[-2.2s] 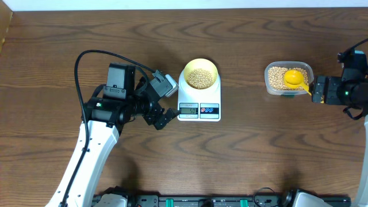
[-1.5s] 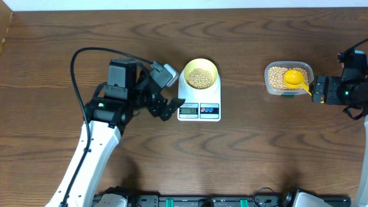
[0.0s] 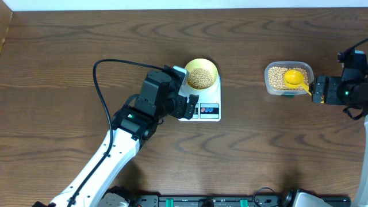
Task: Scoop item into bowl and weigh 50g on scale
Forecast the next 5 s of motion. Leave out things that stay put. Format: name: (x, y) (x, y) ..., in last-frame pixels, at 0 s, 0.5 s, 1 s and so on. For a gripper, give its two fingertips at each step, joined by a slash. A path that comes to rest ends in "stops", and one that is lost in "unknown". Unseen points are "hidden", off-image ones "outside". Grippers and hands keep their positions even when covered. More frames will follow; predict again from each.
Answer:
robot's left gripper: (172, 86)/(198, 98) (172, 85)/(197, 97) (157, 79)/(185, 96) (124, 84)/(157, 95) (112, 101)/(145, 108) (115, 110)/(146, 116) (114, 114)/(143, 118) (110, 115)/(140, 117) (107, 116)/(137, 116) stops

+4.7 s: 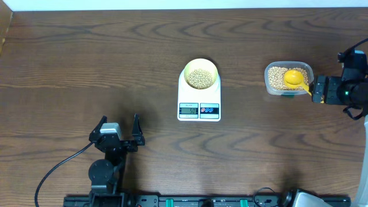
robot's right gripper: (311, 86)/(345, 89) (311, 86)/(345, 89) (315, 83)/(352, 85) (297, 73)/(333, 66) (279, 103)/(312, 98) (276, 114)/(307, 111) (282, 115)/(316, 115) (280, 115)/(314, 115) (283, 114)/(316, 116) stops

